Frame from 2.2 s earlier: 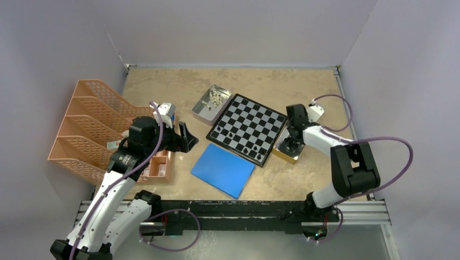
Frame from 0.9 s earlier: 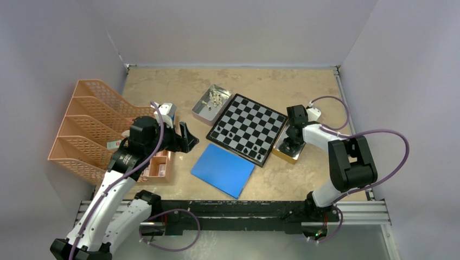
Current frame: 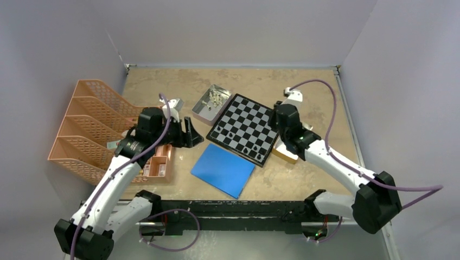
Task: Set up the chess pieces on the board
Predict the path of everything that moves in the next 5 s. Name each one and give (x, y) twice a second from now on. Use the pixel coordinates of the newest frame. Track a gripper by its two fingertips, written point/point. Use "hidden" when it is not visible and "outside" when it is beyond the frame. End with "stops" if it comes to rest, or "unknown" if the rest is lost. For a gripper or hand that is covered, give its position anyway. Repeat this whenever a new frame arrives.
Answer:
black chess piece: hidden (231, 131) (224, 133) (224, 133) (223, 134) (223, 134) (222, 135) (222, 135) (229, 132) hidden hidden
robot's left gripper: (191, 137)/(203, 139) (213, 120)/(219, 121) (218, 123)/(222, 124) (222, 130)/(224, 130) (223, 131)/(225, 131) (223, 132)/(226, 133) (222, 134)/(225, 135) (223, 135)/(224, 136) (229, 132)/(231, 133) (235, 132)/(237, 133) (233, 135)/(236, 136)
robot's right gripper: (271, 113)/(273, 113) (231, 130)/(233, 129) (224, 133)/(226, 131) (222, 135)/(223, 133) (222, 136)/(224, 134) (222, 137)/(223, 136) (220, 137)/(222, 136) (218, 139)/(222, 135) (231, 140)/(249, 131) (253, 135)/(270, 129) (255, 135)/(272, 130)

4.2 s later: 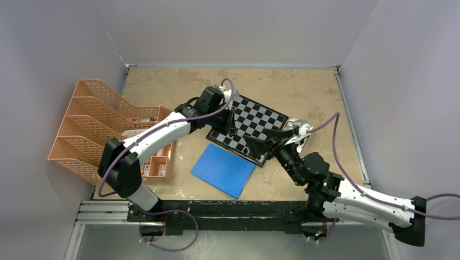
black chess piece: (234, 131) hidden hidden hidden hidden hidden hidden hidden (234, 144) stops
robot's left gripper: (234, 132)/(237, 132) (233, 133)/(235, 134) (235, 135)/(237, 136) (234, 138)/(236, 139) (235, 140)/(237, 141) (233, 139)/(236, 140) (230, 142)/(236, 145) (231, 131)/(241, 135) (205, 112)/(221, 114) (193, 128)/(207, 136) (192, 133)/(207, 141)
robot's right gripper: (245, 136)/(262, 129) (253, 135)/(271, 130) (255, 136)/(273, 131) (255, 137)/(273, 132) (254, 137)/(272, 132) (253, 138)/(272, 133) (253, 139)/(271, 134) (248, 140)/(267, 136) (242, 135)/(263, 135) (276, 117)/(289, 122) (294, 118)/(301, 124)

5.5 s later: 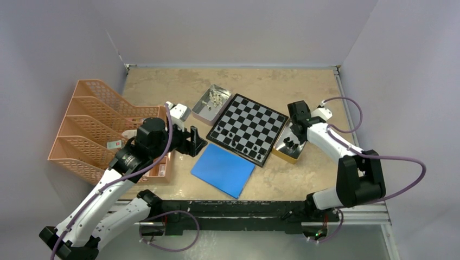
robot's left gripper: (192, 134)/(206, 142) (192, 134)/(206, 142) (192, 134)/(206, 142) (192, 134)/(207, 142) (192, 134)/(207, 142) (192, 134)/(207, 142) (191, 134)/(205, 142) (180, 130)/(196, 137) (165, 128)/(183, 132) (162, 127)/(180, 132) (161, 128)/(179, 132)
robot's right gripper: (299, 130)/(304, 134) (301, 134)/(306, 139) (302, 135)/(306, 140) (304, 136)/(307, 139) (303, 136)/(306, 139) (303, 136)/(305, 138) (304, 132)/(305, 133) (299, 108)/(300, 109) (239, 113)/(241, 113) (207, 126)/(208, 125) (211, 130)/(212, 130)

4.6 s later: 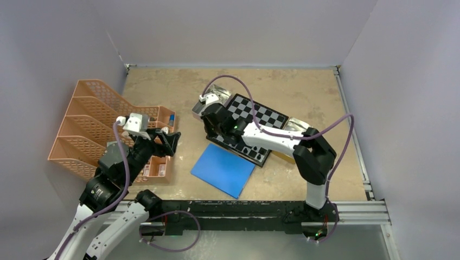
robot's left gripper: (161, 127)/(179, 131) (161, 128)/(179, 132) (161, 128)/(180, 132) (161, 128)/(180, 132) (162, 128)/(180, 132) (162, 128)/(180, 132) (163, 128)/(181, 132) (176, 132)/(193, 137) (178, 135)/(194, 140) stops
robot's right gripper: (207, 127)/(208, 126) (211, 131)/(213, 130) (212, 132)/(213, 131) (213, 132)/(215, 131) (214, 133)/(217, 132) (214, 133)/(217, 132) (212, 132)/(219, 130) (226, 111)/(232, 110) (276, 116)/(280, 118) (294, 122)/(298, 126) (288, 136)/(291, 140)

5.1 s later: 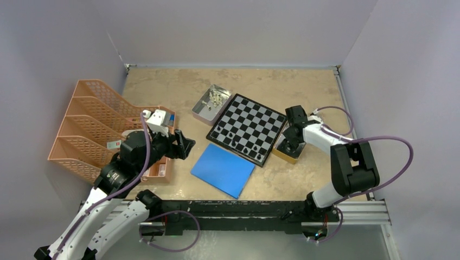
black chess piece: (287, 141) (287, 141) (287, 141) hidden hidden hidden (239, 131) (232, 131) (231, 131) (229, 129) hidden
robot's left gripper: (178, 136)/(194, 141) (178, 136)/(194, 141) (178, 136)/(194, 141) (179, 136)/(195, 141) (195, 141)/(208, 143) (217, 119)/(227, 121) (230, 124)/(236, 126) (232, 126)/(236, 127) (233, 129)/(234, 130) (231, 128)/(232, 129) (223, 119)/(224, 120)
robot's right gripper: (288, 136)/(290, 140) (285, 136)/(288, 140) (285, 136)/(287, 139) (288, 133)/(290, 135) (291, 119)/(293, 121) (259, 122)/(262, 121) (236, 132)/(238, 130) (232, 132)/(233, 131) (231, 132)/(233, 130) (230, 137)/(241, 130) (241, 138)/(258, 130)

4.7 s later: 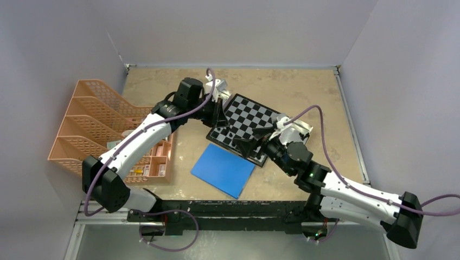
robot's left gripper: (229, 124)/(229, 124) (223, 124)/(224, 124) (224, 133)/(225, 133) (222, 133)/(223, 133) (222, 133)/(223, 134) (223, 134)/(224, 134) (222, 134)/(224, 135) (219, 135)/(223, 136) (221, 128)/(228, 131) (210, 119)/(224, 125) (196, 130)/(210, 138)
robot's right gripper: (234, 139)/(251, 129) (245, 138)/(262, 130) (248, 140)/(265, 133) (248, 141)/(265, 133) (248, 142)/(264, 134) (247, 142)/(264, 135) (246, 142)/(264, 136) (246, 143)/(264, 136) (245, 143)/(263, 137) (247, 135)/(267, 136) (278, 117)/(288, 123)

